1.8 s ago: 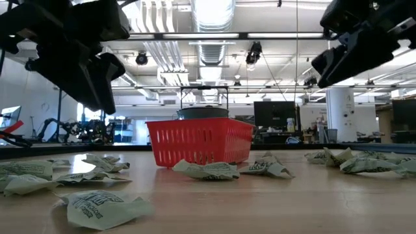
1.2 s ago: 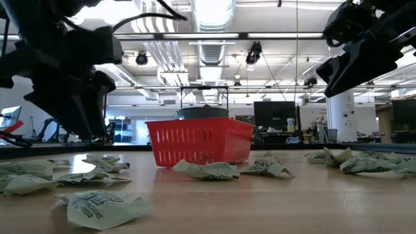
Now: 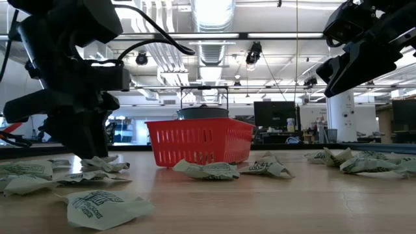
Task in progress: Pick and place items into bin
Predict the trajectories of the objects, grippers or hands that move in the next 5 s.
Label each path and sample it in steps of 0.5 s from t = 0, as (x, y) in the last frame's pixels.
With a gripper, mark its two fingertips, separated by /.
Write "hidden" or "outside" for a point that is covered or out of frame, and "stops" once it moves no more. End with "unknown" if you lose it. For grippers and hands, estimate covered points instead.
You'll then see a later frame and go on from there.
small crumpled paper wrapper: (102, 160) (99, 149) (162, 85) (186, 106) hidden hidden hidden hidden hidden hidden hidden
crumpled paper wrapper: (376, 157) (376, 157) (376, 157) (376, 157) (376, 157) (376, 157) (376, 156) (375, 155) (375, 153) (354, 133) (314, 83)
robot's left gripper: (103, 157)/(95, 162) (102, 145)/(102, 145) (164, 86)/(164, 86) (186, 104)/(186, 104) (183, 101)/(178, 106) (144, 82)/(137, 82) (140, 80)/(132, 79) stops
robot's right gripper: (332, 93)/(328, 95) (332, 94)/(328, 96) (331, 93)/(327, 95) (330, 92)/(326, 93) (332, 93)/(327, 95) (366, 139)/(363, 140) (368, 150)/(364, 151) (370, 154)/(362, 156) (365, 153)/(363, 153) (340, 130)/(340, 130) (296, 73)/(296, 73)

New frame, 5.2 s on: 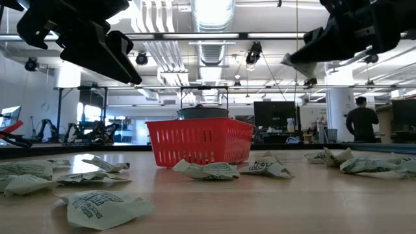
crumpled paper wrapper: (300, 65) (276, 62) (244, 94) hidden hidden hidden hidden hidden hidden hidden hidden
crumpled paper wrapper: (52, 164) (52, 164) (52, 164) (52, 164) (52, 164) (54, 162) (62, 153) (70, 143) (107, 123) (166, 91) (184, 103)
robot's left gripper: (139, 80)/(130, 79) (139, 80)/(130, 79) (138, 81)/(129, 81) (136, 84)/(127, 84) (85, 126)/(72, 124) (62, 155)/(51, 155) (51, 164)/(45, 164) (77, 141)/(77, 141) (119, 111)/(118, 111) (172, 76)/(172, 76) (186, 103)/(186, 103)
robot's right gripper: (290, 59)/(290, 59) (265, 58)/(265, 58) (216, 101)/(216, 101) (218, 102)/(215, 102) (250, 94)/(243, 95) (274, 90)/(267, 92) (283, 90)/(277, 91) (307, 115)/(304, 115) (332, 114)/(330, 113) (338, 128)/(336, 127) (333, 126)/(330, 126)

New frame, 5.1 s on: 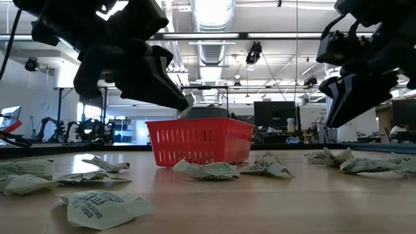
crumpled paper wrapper: (318, 156) (318, 156) (318, 156) (316, 157) (315, 157) (311, 155) (290, 127) (269, 98) (243, 95) hidden hidden
robot's left gripper: (186, 105)/(185, 106) (188, 99)/(184, 105) (186, 102)/(182, 107) (183, 100)/(178, 104) (182, 100)/(177, 105) (182, 100)/(177, 105) (181, 100)/(176, 105) (181, 100)/(176, 105) (173, 101)/(167, 106) (144, 80)/(134, 80) (129, 90)/(115, 90)
robot's right gripper: (332, 126)/(329, 126) (327, 133)/(324, 133) (326, 146)/(322, 146) (324, 158)/(317, 156) (318, 154)/(312, 152) (316, 154)/(314, 153) (308, 148)/(308, 148) (277, 102)/(277, 102) (244, 91)/(244, 91) (230, 98)/(230, 98) (237, 99)/(234, 96)

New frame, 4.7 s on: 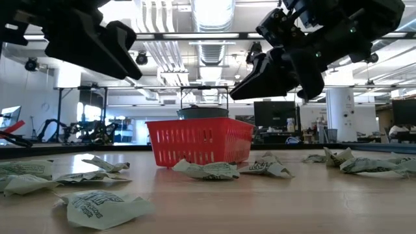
crumpled paper wrapper: (106, 164) (106, 164) (106, 164) (106, 164) (108, 161) (115, 143) (161, 102) (181, 100) hidden hidden hidden
robot's left gripper: (139, 76)/(127, 75) (118, 115)/(99, 116) (109, 142)/(96, 143) (104, 164)/(91, 167) (102, 162)/(101, 162) (102, 137)/(102, 137) (158, 91)/(158, 91) (175, 103)/(175, 103) (177, 99)/(173, 104) (176, 87)/(171, 93) (172, 85)/(166, 90)
robot's right gripper: (232, 97)/(231, 96) (250, 96)/(246, 94) (283, 88)/(278, 88) (295, 95)/(290, 96) (296, 97)/(291, 98) (311, 115)/(308, 115) (316, 122)/(313, 122) (316, 122)/(313, 122) (318, 128)/(315, 127) (316, 134)/(312, 134) (327, 144)/(317, 144)

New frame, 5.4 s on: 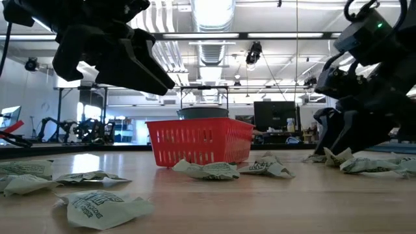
crumpled paper wrapper: (316, 159) (314, 156) (312, 152) (304, 142) (272, 106) (247, 77) hidden hidden hidden hidden hidden
robot's left gripper: (172, 85)/(166, 91) (170, 86)/(164, 92) (169, 88)/(162, 94) (169, 88)/(162, 94) (169, 88)/(162, 94) (169, 89)/(162, 95) (166, 92)/(159, 99) (150, 104)/(140, 109) (85, 123)/(62, 119) (55, 145)/(18, 141) (51, 160)/(15, 158)
robot's right gripper: (326, 161)/(315, 159) (324, 164)/(317, 162) (324, 163)/(319, 162) (305, 147)/(304, 147) (256, 90)/(256, 90) (238, 91)/(238, 90) (228, 107)/(228, 107) (231, 109)/(228, 105) (257, 96)/(253, 95) (272, 97)/(268, 97) (273, 98)/(269, 98)

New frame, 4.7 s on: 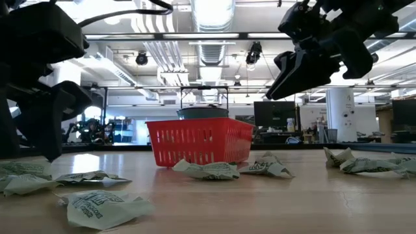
crumpled paper wrapper: (25, 170) (24, 169) (26, 167) (68, 140) (139, 101) (183, 90) hidden hidden hidden hidden hidden
robot's left gripper: (52, 155)/(15, 154) (44, 167)/(11, 167) (37, 172)/(13, 173) (49, 151)/(47, 151) (156, 83)/(155, 84) (188, 87)/(188, 88) (194, 94)/(191, 98) (192, 94)/(186, 101) (190, 95)/(183, 102) (190, 95)/(183, 102) (183, 81)/(174, 85)
robot's right gripper: (273, 98)/(269, 97) (274, 100)/(270, 99) (275, 102)/(272, 101) (276, 103)/(273, 103) (276, 103)/(273, 103) (277, 104)/(274, 104) (280, 109)/(276, 108) (334, 127)/(325, 129) (341, 136)/(328, 139) (344, 146)/(320, 150) (339, 163)/(317, 164)

